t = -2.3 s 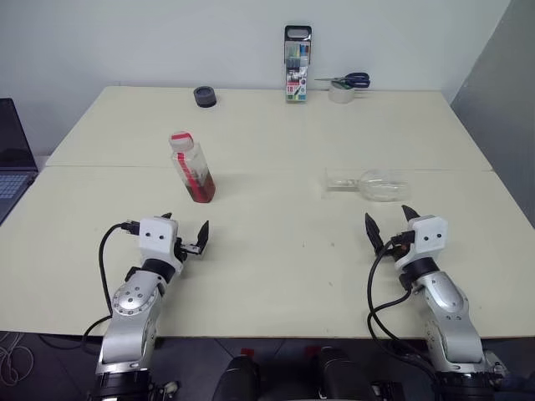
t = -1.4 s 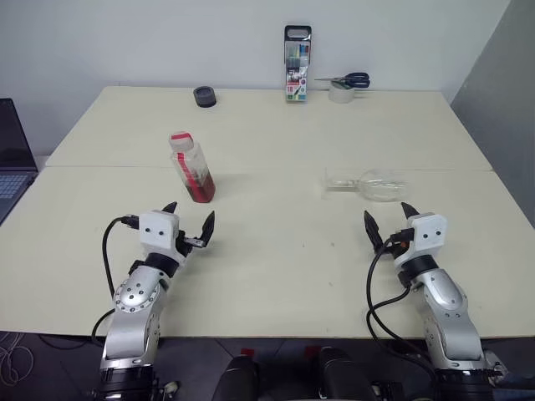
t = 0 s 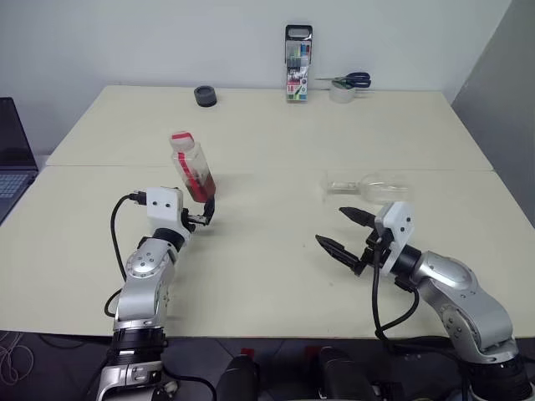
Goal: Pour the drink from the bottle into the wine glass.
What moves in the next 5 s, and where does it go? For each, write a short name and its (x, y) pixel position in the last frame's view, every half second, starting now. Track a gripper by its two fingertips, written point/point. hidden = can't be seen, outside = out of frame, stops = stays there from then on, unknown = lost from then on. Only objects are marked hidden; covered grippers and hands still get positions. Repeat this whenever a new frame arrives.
clear bottle with red drink: (193, 170) (193, 170) (193, 170) (193, 170) (194, 170) (226, 178) (278, 197) (297, 208) (296, 210) (295, 211) (298, 203)
white bottle cap with red stripe: (181, 140) (181, 140) (181, 140) (181, 140) (184, 140) (219, 148) (276, 166) (299, 178) (299, 182) (300, 185) (302, 175)
left gripper: (176, 187)/(213, 195) (176, 177)/(214, 185) (174, 159)/(213, 165) (175, 153)/(214, 158) (178, 152)/(210, 155) (214, 159)/(238, 164) (274, 175)/(290, 190) (300, 186)/(308, 208) (301, 189)/(309, 211) (302, 191)/(311, 213) (303, 182)/(312, 204)
right gripper: (315, 235)/(339, 209) (308, 232)/(331, 203) (305, 229)/(327, 199) (303, 228)/(325, 198) (302, 228)/(324, 197) (306, 223)/(328, 191) (302, 204)/(328, 173) (286, 185)/(315, 159) (283, 186)/(302, 165) (291, 193)/(307, 161) (288, 183)/(317, 154)

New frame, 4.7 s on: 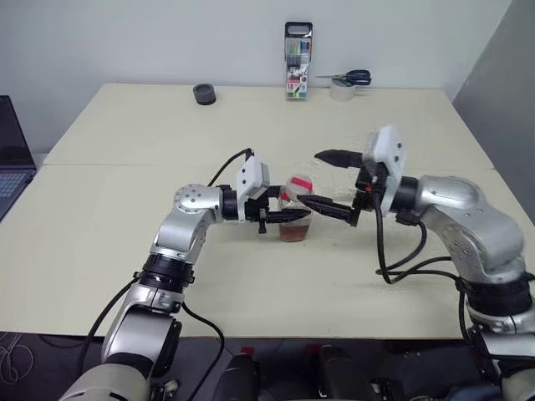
clear bottle with red drink: (295, 211) (299, 197) (300, 198) (299, 200) (294, 200) (295, 199) (298, 197) (298, 198) (296, 199) stops
white bottle cap with red stripe: (301, 185) (303, 169) (304, 170) (301, 174) (297, 174) (298, 172) (300, 170) (301, 171) (299, 174) stops
left gripper: (302, 191)/(311, 213) (304, 176)/(313, 198) (305, 178)/(313, 200) (304, 180)/(313, 201) (299, 181)/(308, 201) (301, 179)/(309, 200) (303, 177)/(311, 198) (303, 178)/(312, 200) (302, 180)/(310, 202) stops
right gripper: (296, 196)/(314, 155) (283, 174)/(319, 153) (282, 164)/(308, 150) (280, 179)/(289, 159) (296, 175)/(316, 138) (286, 173)/(320, 151) (278, 169)/(308, 153) (282, 172)/(298, 158) (282, 184)/(297, 158) (283, 184)/(308, 149) (289, 182)/(315, 149)

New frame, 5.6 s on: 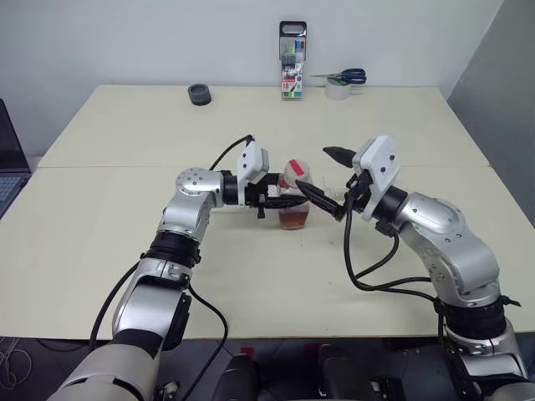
right gripper: (295, 180)/(323, 149) (284, 182)/(311, 149) (283, 173)/(311, 142) (290, 178)/(317, 147) (283, 179)/(309, 144) (280, 179)/(307, 144) (277, 180)/(304, 144) (278, 179)/(305, 146) (285, 175)/(313, 145) (289, 177)/(317, 147) (288, 173)/(308, 151)

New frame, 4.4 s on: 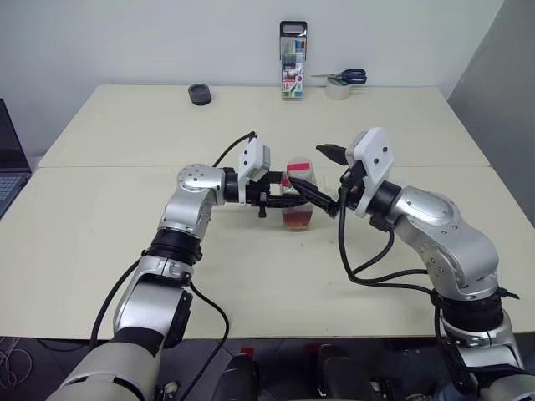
clear bottle with red drink: (298, 199) (298, 199) (298, 200) (294, 202) (289, 204) (249, 183) (214, 170) (170, 167) (156, 171) (160, 170) (163, 168)
white bottle cap with red stripe: (300, 170) (300, 170) (301, 170) (312, 158) (329, 152) (387, 220) (395, 237) (396, 237) hidden hidden (400, 240)
left gripper: (303, 177)/(311, 199) (303, 178)/(311, 200) (303, 180)/(311, 201) (299, 183)/(308, 204) (295, 185)/(303, 206) (247, 164)/(262, 179) (207, 152)/(227, 162) (158, 149)/(181, 155) (149, 159)/(173, 165) (173, 181)/(198, 193) (197, 203)/(223, 221)
right gripper: (288, 177)/(316, 147) (288, 174)/(310, 150) (288, 170)/(301, 155) (300, 157)/(310, 146) (318, 149)/(324, 141) (378, 214)/(385, 209) (350, 237)/(383, 215) (285, 199)/(310, 168) (262, 205)/(287, 175) (286, 207)/(318, 188) (311, 209)/(349, 201)

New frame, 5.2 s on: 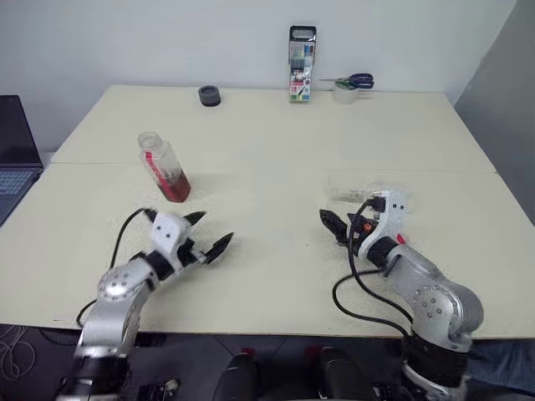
clear bottle with red drink: (165, 168) (151, 174) (146, 175) (145, 175) (145, 175) (145, 175) (145, 175) (146, 175) stops
white bottle cap with red stripe: (400, 240) hidden hidden hidden hidden (387, 235) (388, 235) stops
clear wine glass: (374, 196) (363, 195) (357, 193) (350, 181) (339, 166) (308, 169) (282, 166) (272, 170) stops
left gripper: (206, 212)/(233, 232) (240, 201)/(257, 233) (246, 208)/(259, 241) (246, 211)/(259, 244) (244, 214)/(258, 246) (227, 219)/(246, 247) (200, 210)/(225, 235) (191, 197)/(217, 224) (192, 182)/(220, 210) (196, 173)/(227, 199) (195, 186)/(227, 209)
right gripper: (320, 210)/(361, 206) (337, 197)/(359, 209) (336, 178)/(351, 199) (329, 177)/(340, 190) (320, 181)/(329, 181) (298, 187)/(307, 185) (274, 184)/(284, 182) (263, 192)/(278, 183) (260, 200)/(283, 181) (277, 210)/(299, 189) (288, 227)/(308, 198)

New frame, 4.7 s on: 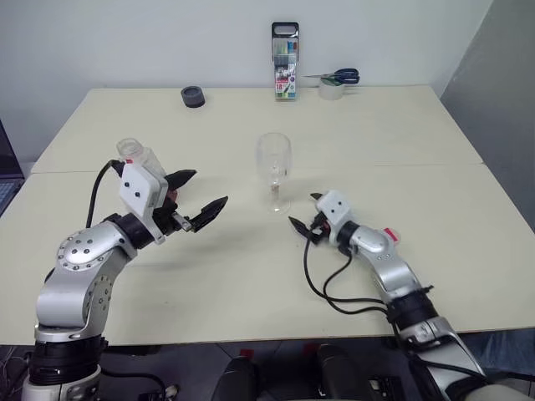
clear bottle with red drink: (148, 174) (151, 173) (157, 171) (158, 170) (158, 170) (158, 170) (157, 170) (200, 146) (227, 126) (239, 116) (244, 111)
left gripper: (197, 171)/(228, 196) (194, 196)/(226, 217) (153, 210)/(190, 217) (135, 197)/(173, 202) (135, 187)/(172, 193) (138, 179)/(174, 186) (145, 172)/(172, 180) (186, 148)/(212, 157) (222, 129)/(232, 124) (239, 119)/(237, 101) (239, 114)/(241, 95)
right gripper: (288, 216)/(310, 194) (288, 234)/(307, 201) (278, 249)/(293, 208) (269, 251)/(282, 208) (265, 249)/(278, 206) (263, 248)/(275, 204) (261, 246)/(273, 203) (282, 218)/(302, 180) (296, 193)/(322, 162) (301, 180)/(330, 153) (302, 185)/(330, 158)

